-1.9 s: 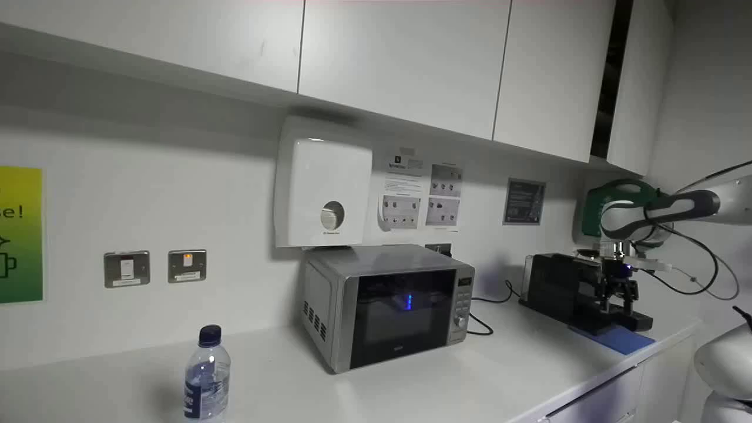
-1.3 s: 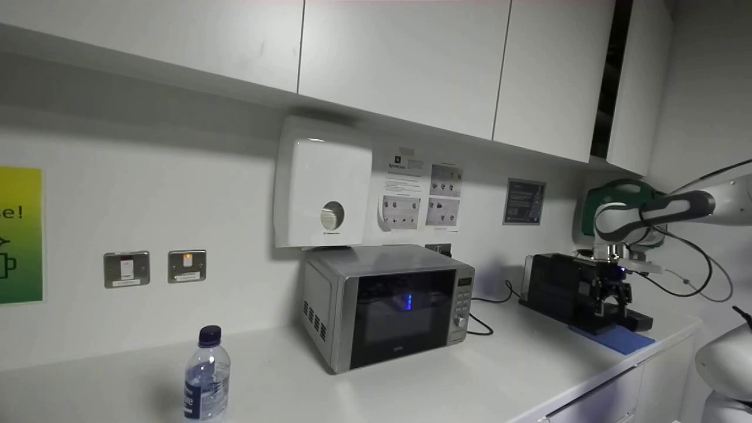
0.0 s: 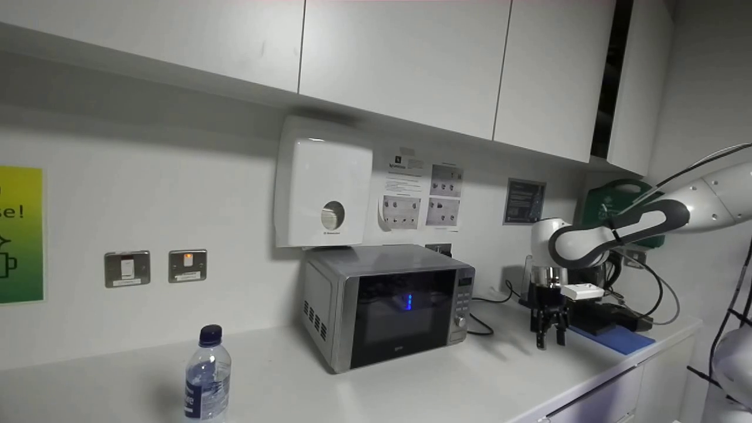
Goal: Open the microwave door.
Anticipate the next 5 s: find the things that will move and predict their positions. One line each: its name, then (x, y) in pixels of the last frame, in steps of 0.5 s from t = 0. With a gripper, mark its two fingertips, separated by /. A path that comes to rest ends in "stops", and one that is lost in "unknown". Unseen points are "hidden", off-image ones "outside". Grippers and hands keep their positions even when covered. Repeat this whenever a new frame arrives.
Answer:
gripper: (560, 344)/(542, 349) (535, 351)/(515, 358) (512, 350)/(493, 357) (494, 344)/(487, 347) (482, 350)/(482, 351) stops

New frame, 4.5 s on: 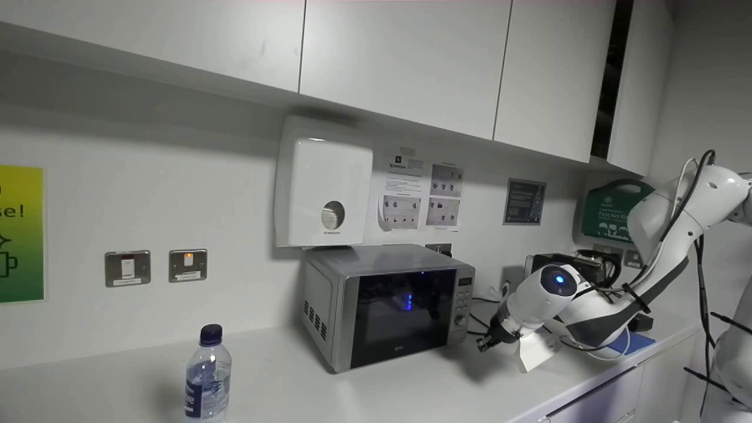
gripper: (480, 348)/(480, 348) (480, 350)/(480, 350) (481, 353)/(481, 353) (483, 352)/(483, 352) (477, 348)/(477, 349) (472, 344)/(472, 344) (467, 341)/(467, 341) (464, 343)/(464, 343) (459, 343)/(459, 343) stops

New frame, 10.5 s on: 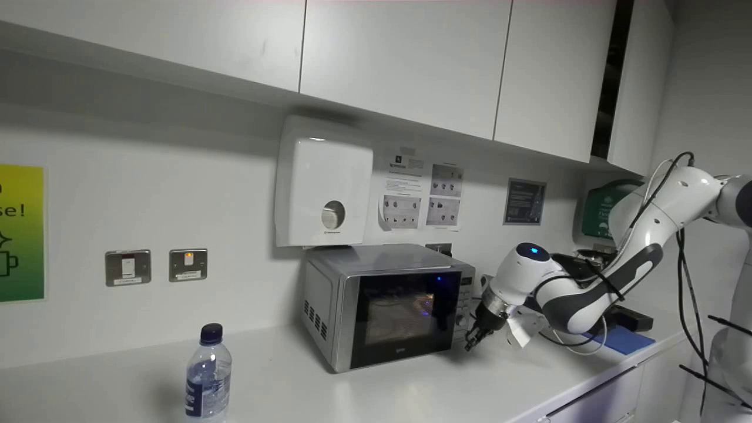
gripper: (467, 349)/(467, 349) (484, 353)/(484, 353) (505, 341)/(505, 341) (509, 326)/(509, 326) (504, 307)/(504, 307) (496, 291)/(496, 291) (491, 271)/(491, 271) (487, 257)/(487, 257) (474, 246)/(474, 246) (455, 250)/(455, 250) (444, 260)/(443, 260)

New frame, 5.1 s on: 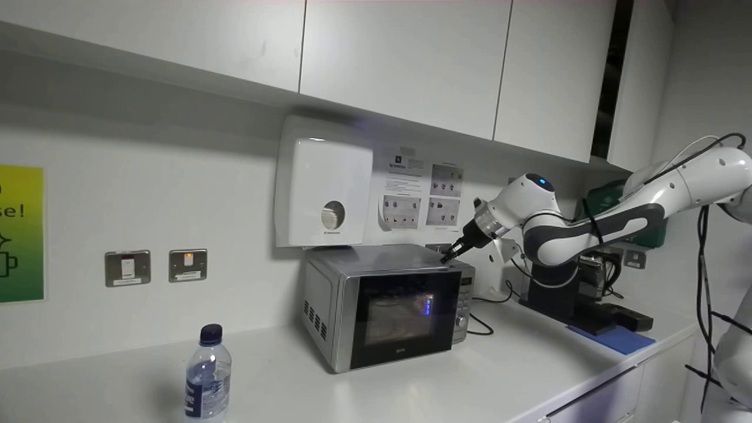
microwave door with dark glass: (402, 317) (403, 318) (407, 323) (411, 330) (412, 341) (412, 348) (410, 350) (408, 352) (406, 354) (399, 357) (385, 363)
gripper: (442, 262)/(442, 262) (439, 263)/(439, 263) (441, 274)/(441, 274) (445, 277)/(445, 277) (444, 292)/(444, 293) (436, 308)/(436, 308) (429, 297)/(429, 297) (421, 304)/(421, 304) (400, 330)/(400, 330) (396, 319)/(396, 319) (390, 310)/(390, 310)

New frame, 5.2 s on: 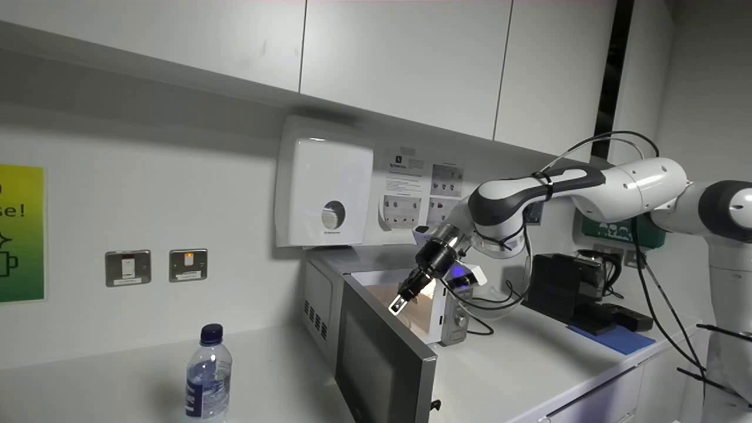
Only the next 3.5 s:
gripper: (391, 313)/(392, 313) (421, 321)/(421, 321) (478, 317)/(478, 317) (541, 312)/(541, 312) (589, 298)/(585, 308) (642, 276)/(633, 297) (654, 272)/(640, 291) (645, 276)/(628, 294)

